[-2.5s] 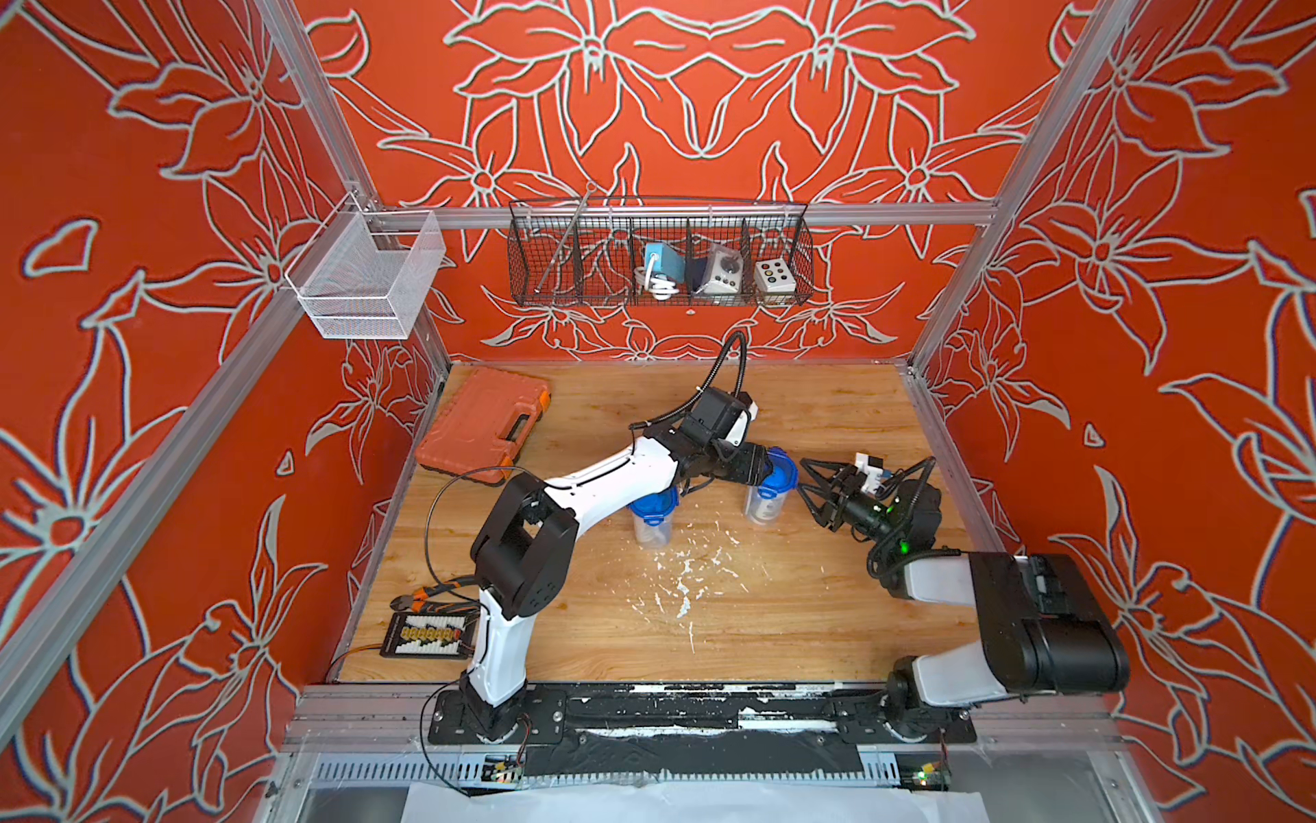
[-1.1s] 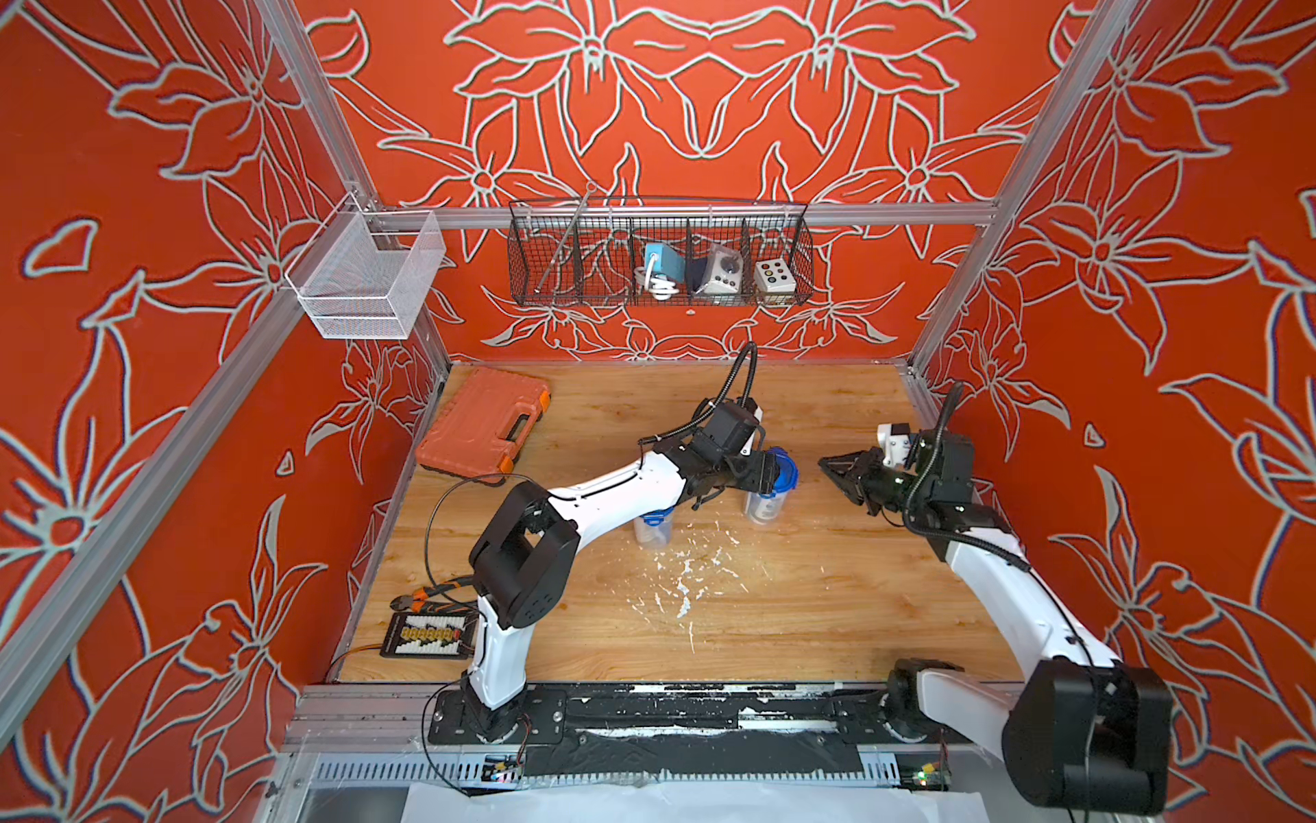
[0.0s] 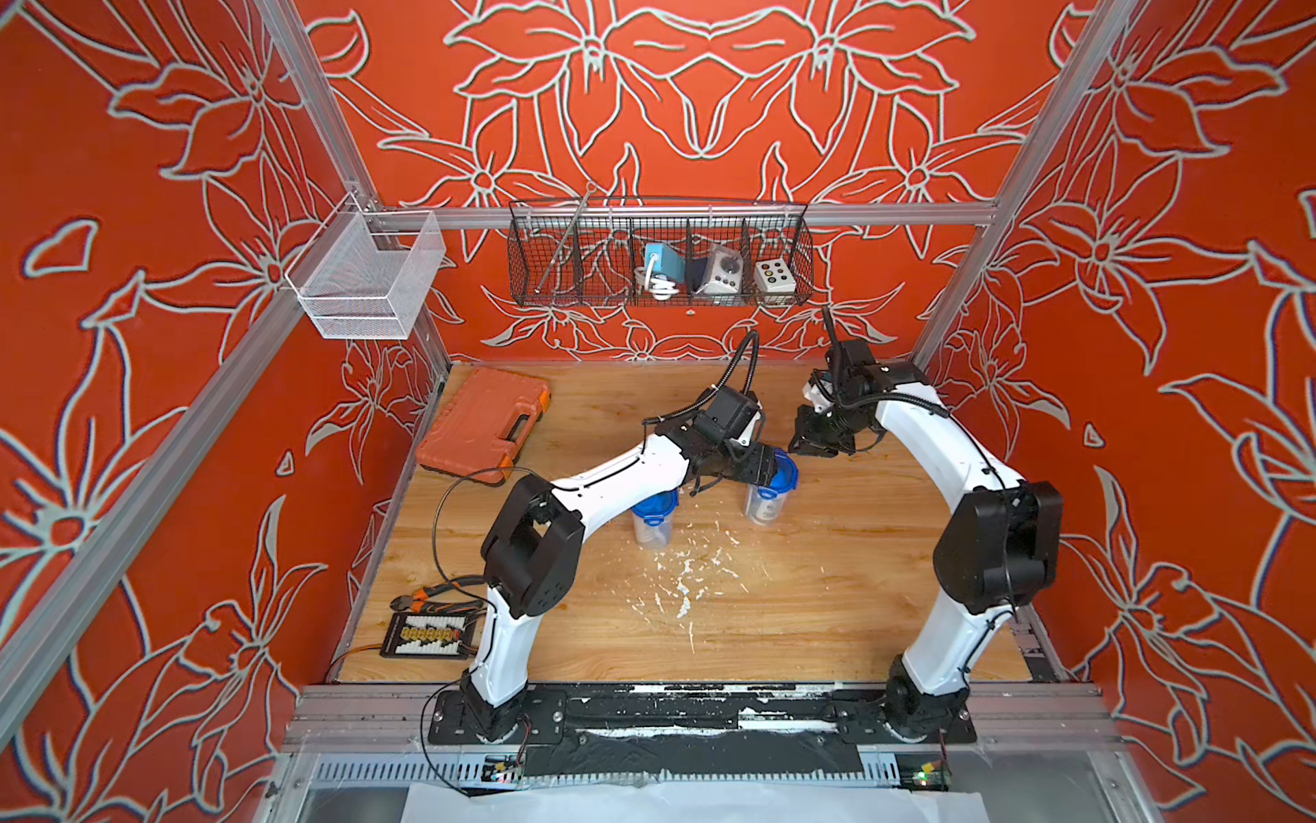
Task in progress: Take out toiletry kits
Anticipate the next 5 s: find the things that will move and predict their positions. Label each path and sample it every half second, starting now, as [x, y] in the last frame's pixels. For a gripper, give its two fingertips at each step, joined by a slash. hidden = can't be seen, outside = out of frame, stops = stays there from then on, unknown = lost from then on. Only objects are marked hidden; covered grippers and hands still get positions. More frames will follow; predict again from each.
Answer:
right gripper: [790, 446]/[796, 453] [778, 446]/[787, 453] [771, 445]/[781, 453] [770, 446]/[779, 456] [777, 450]/[782, 466] [783, 455]/[786, 475] stops

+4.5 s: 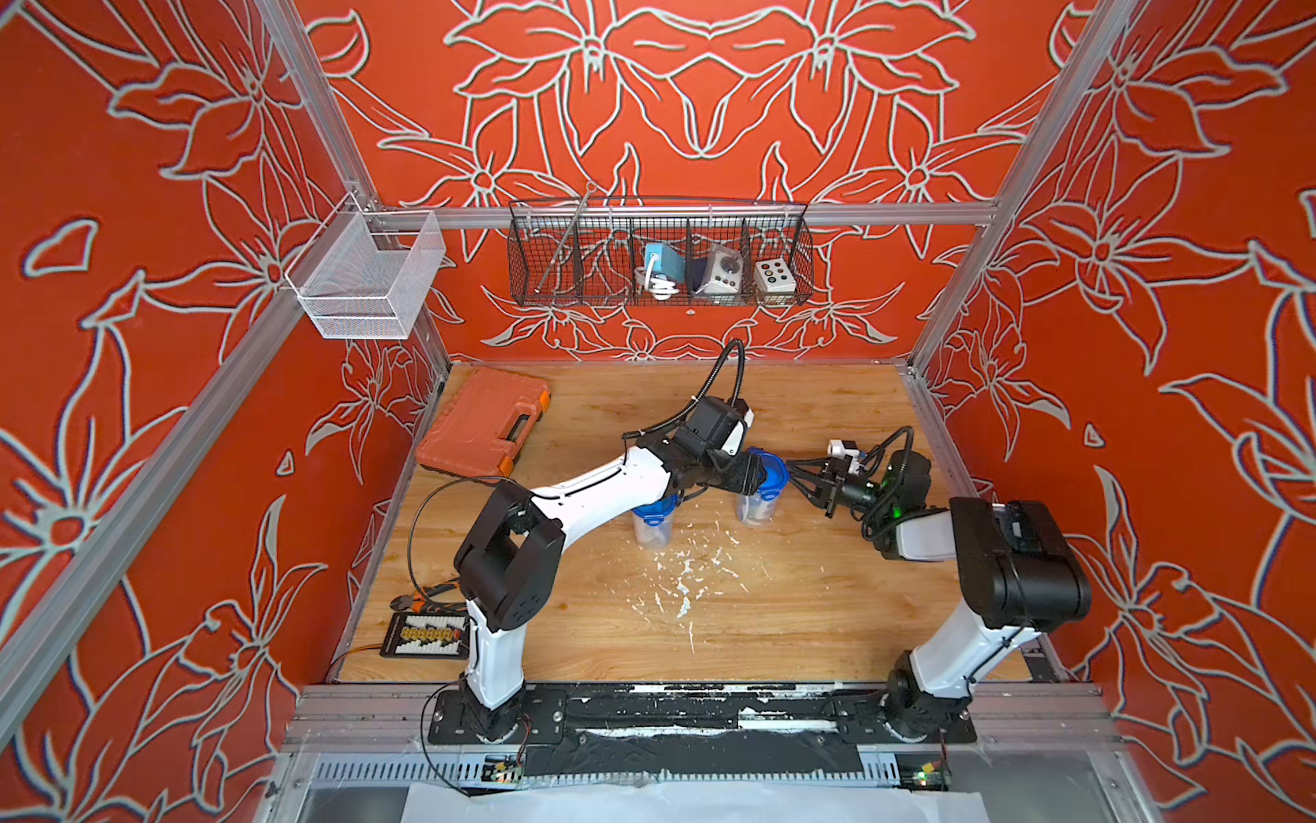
blue clip lid: [765, 473] [765, 473] [765, 473] [764, 472] [765, 471] [766, 471] [765, 471] [765, 470] [775, 482] [794, 571] [798, 594]
left gripper: [759, 490]/[765, 463] [759, 491]/[765, 464] [759, 492]/[765, 465] [759, 493]/[765, 466] [759, 491]/[764, 465] [758, 486]/[762, 460] [757, 480]/[760, 456] [758, 476]/[760, 453] [769, 474]/[767, 453] [778, 483]/[779, 464] [761, 452]/[760, 436]
right gripper: [787, 463]/[787, 475] [787, 463]/[787, 478] [786, 462]/[787, 478] [786, 456]/[787, 470] [797, 448]/[800, 461] [802, 465]/[807, 478] [799, 500]/[805, 510] [792, 511]/[798, 520] [799, 500]/[801, 514] [822, 513]/[827, 521] [797, 514]/[807, 532]

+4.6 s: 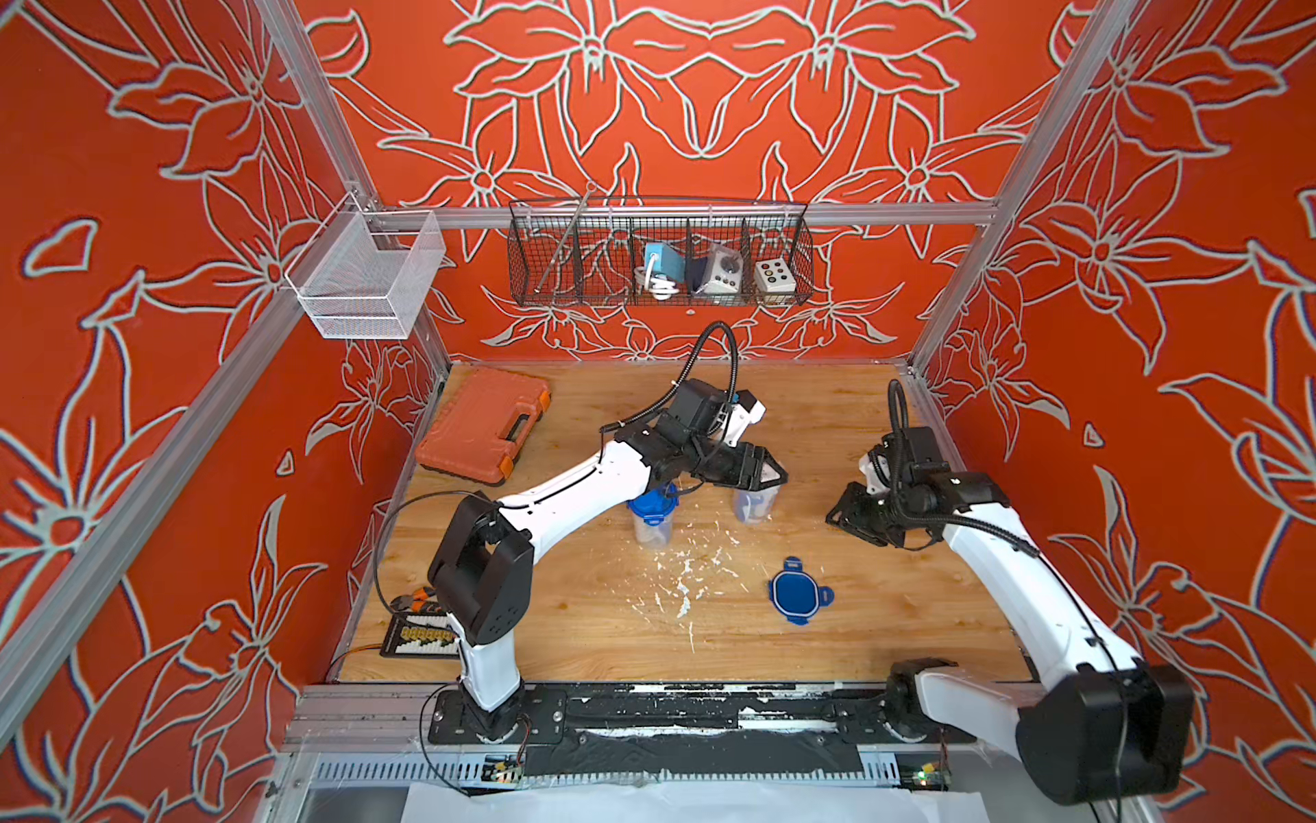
clear plastic container: [757, 490] [757, 487] [756, 486] [755, 486] [753, 488] [761, 502] [761, 511] [771, 537] [771, 546] [768, 549] [769, 558]
blue toothpaste tube: hidden hidden [746, 500] [746, 500] hidden [755, 518] [755, 526] [762, 549] [761, 556] stops
left gripper: [779, 486]/[781, 467] [756, 443]/[754, 428] [749, 428]/[745, 415] [759, 446]/[757, 434] [751, 459]/[753, 444] [757, 449]/[753, 434] [752, 443]/[748, 430] [748, 451]/[744, 438] [745, 463]/[741, 448] [743, 468]/[739, 453] [741, 472]/[737, 458]
right gripper: [827, 516]/[833, 523] [789, 514]/[801, 534] [758, 507]/[771, 537] [742, 500]/[753, 529] [738, 498]/[748, 527] [753, 504]/[769, 537] [756, 507]/[772, 538] [760, 517]/[782, 543] [755, 515]/[783, 530] [748, 515]/[779, 522] [745, 523]/[779, 524]

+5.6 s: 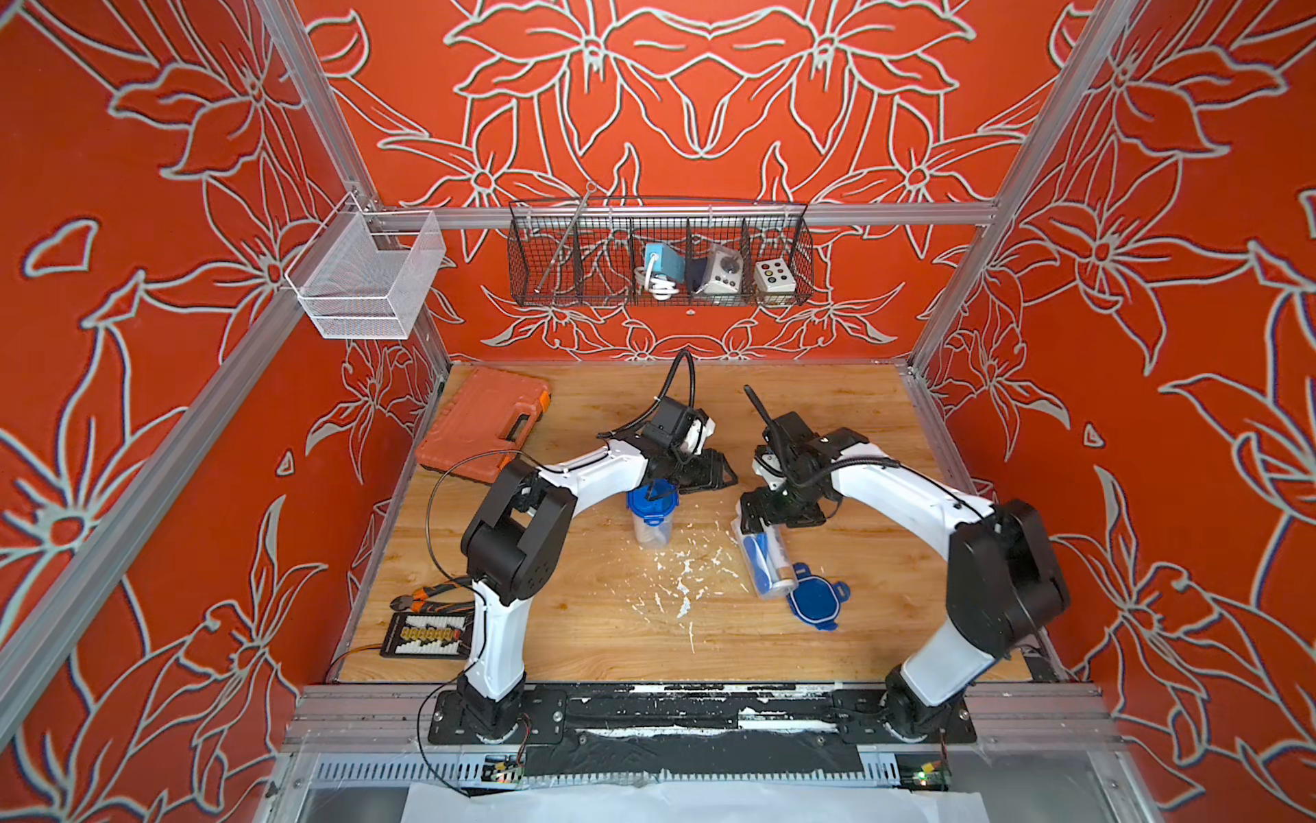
clear plastic container: [767, 558] [765, 553] [771, 558] [777, 562] [790, 564] [800, 572] [802, 574] [796, 564] [779, 560] stops
blue toothpaste tube: [759, 564] [757, 562] [763, 564] [769, 567] [780, 569] [790, 577] [792, 578] [786, 568] [773, 562] stops
right gripper: [742, 525]/[777, 525] [763, 549]/[771, 582] [766, 561]/[785, 578] [770, 573]/[798, 574] [783, 578]/[816, 569] [792, 583]/[827, 573] [794, 586]/[829, 574] [790, 578]/[825, 566] [771, 578]/[804, 566] [767, 586]/[798, 574] [770, 589]/[800, 575]

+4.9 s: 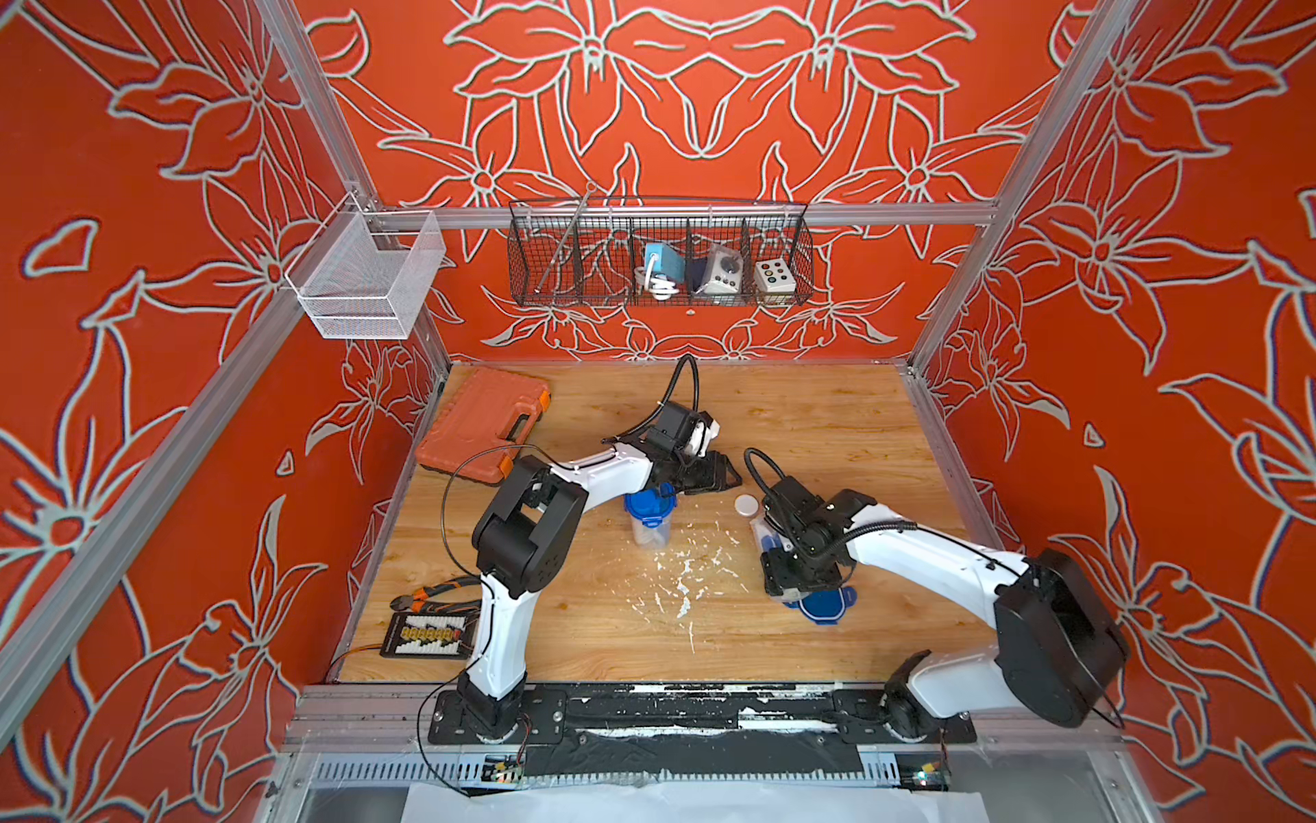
clear plastic container: [781, 562] [783, 562] [796, 568] [801, 568] [812, 561] [752, 533] [727, 538] [746, 531] [754, 521] [750, 516] [741, 511]
blue toothpaste tube: [773, 556] [775, 557] hidden [773, 560] [762, 563] [765, 577] hidden [775, 591] stops
small white toiletry bottle: hidden hidden hidden [759, 494] [759, 492] [759, 492] [759, 492] [777, 481] stops
small white toiletry bottle: hidden hidden hidden [753, 525] [753, 523] hidden [792, 512] [804, 507] hidden hidden hidden
left gripper: [742, 484]/[738, 471] [742, 484]/[738, 471] [742, 484]/[738, 471] [741, 484]/[736, 471] [739, 484]/[734, 471] [714, 449]/[711, 430] [670, 459]/[673, 442] [653, 471]/[659, 455] stops
right gripper: [769, 588]/[800, 574] [773, 592]/[803, 578] [787, 591]/[825, 572] [789, 585]/[826, 569] [806, 581]/[840, 565] [753, 575]/[779, 551] [718, 586]/[743, 563] [731, 573]/[757, 556] [746, 561]/[772, 545] [749, 560]/[774, 542] [736, 556]/[763, 540]

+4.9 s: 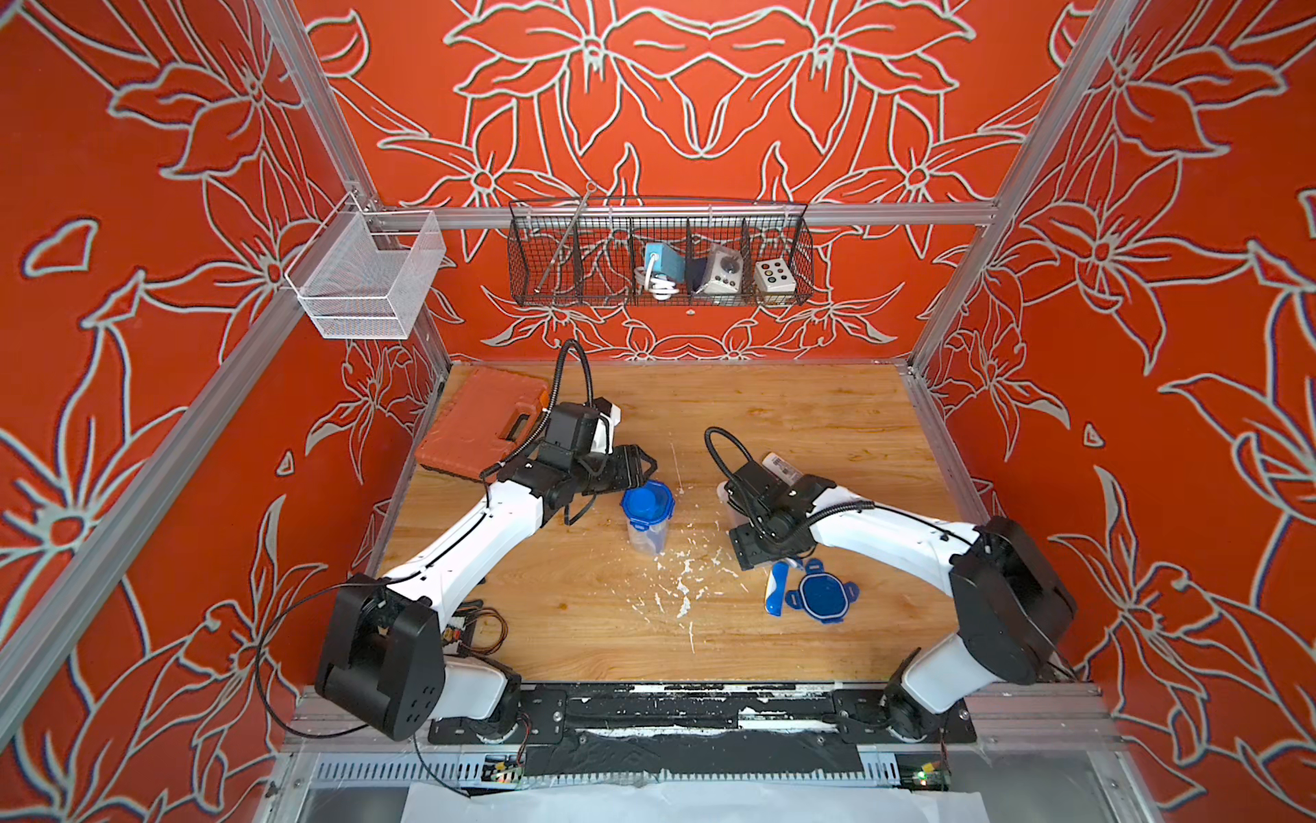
clear plastic container: [746, 514] [726, 502] [720, 502] [734, 500] [738, 500] [738, 500] [738, 500] [738, 500] [738, 500] [738, 500] hidden
left gripper: [652, 477]/[656, 461] [650, 477]/[656, 461] [648, 483]/[654, 466] [648, 478]/[654, 462] [648, 487]/[654, 471] [648, 500]/[653, 482] stops
right gripper: [740, 562]/[767, 545] [724, 540]/[751, 525] [711, 528]/[740, 517] [720, 525]/[749, 515] [715, 497]/[734, 503] [691, 496]/[699, 507] [669, 510]/[671, 518] [668, 511]/[671, 519] [679, 502]/[682, 509] [685, 531]/[693, 540] [672, 532]/[682, 546]

